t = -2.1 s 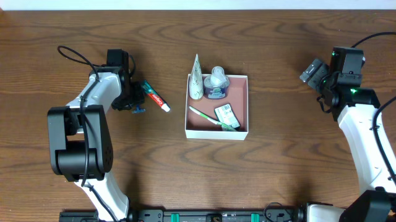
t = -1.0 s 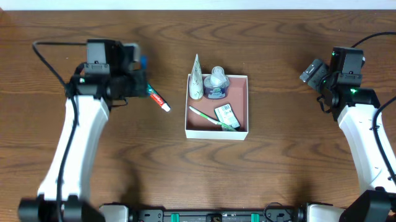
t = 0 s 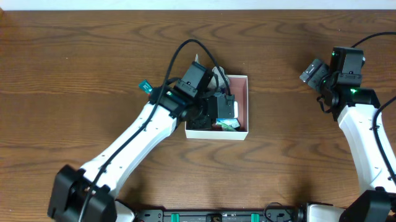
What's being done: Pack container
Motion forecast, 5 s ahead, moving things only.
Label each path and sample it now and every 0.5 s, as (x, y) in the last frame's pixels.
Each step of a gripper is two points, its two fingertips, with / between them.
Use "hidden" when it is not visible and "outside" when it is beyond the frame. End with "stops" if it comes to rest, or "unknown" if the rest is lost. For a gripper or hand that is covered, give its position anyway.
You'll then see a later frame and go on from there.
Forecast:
small toothpaste tube: (155, 96) (155, 96) (155, 96) (155, 96) (155, 96) (155, 96) (154, 96) (153, 96) (153, 97) (151, 94) (177, 87)
robot's left gripper: (215, 108)/(215, 118) (226, 105)/(227, 122) (179, 99)/(199, 125) (109, 83)/(142, 75) (130, 94)/(156, 83) (135, 101)/(160, 89) (136, 112)/(161, 101) (135, 103)/(161, 97) (149, 104)/(154, 103) (148, 103)/(153, 102) (163, 85)/(167, 87)

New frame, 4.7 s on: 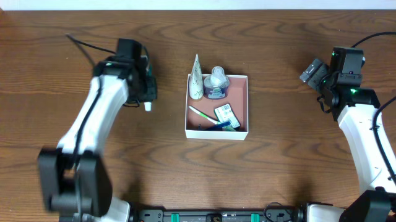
small toothpaste tube: (149, 86) (196, 87) (222, 95) (222, 109) (218, 110) (214, 111) (210, 112) stops
robot's left gripper: (146, 93)/(150, 93) (189, 91)/(193, 95) (210, 103)/(213, 107) (211, 98)/(212, 114) (217, 95)/(221, 120) (159, 88)/(191, 115) (128, 122)/(163, 142) (95, 100)/(136, 105) (92, 102)/(133, 105) (101, 112)/(138, 116) (109, 123)/(142, 126)

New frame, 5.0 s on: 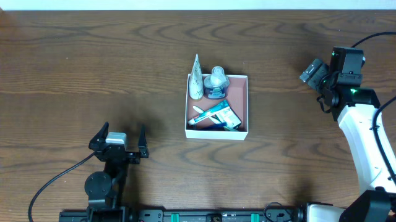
robot's right gripper: (312, 69)/(338, 88) (312, 69)/(338, 88) (312, 69)/(338, 88) (315, 65)/(342, 85) (312, 91)/(338, 106) (302, 113)/(332, 120) (295, 121)/(327, 126) (301, 121)/(333, 126) (298, 122)/(332, 125) stops

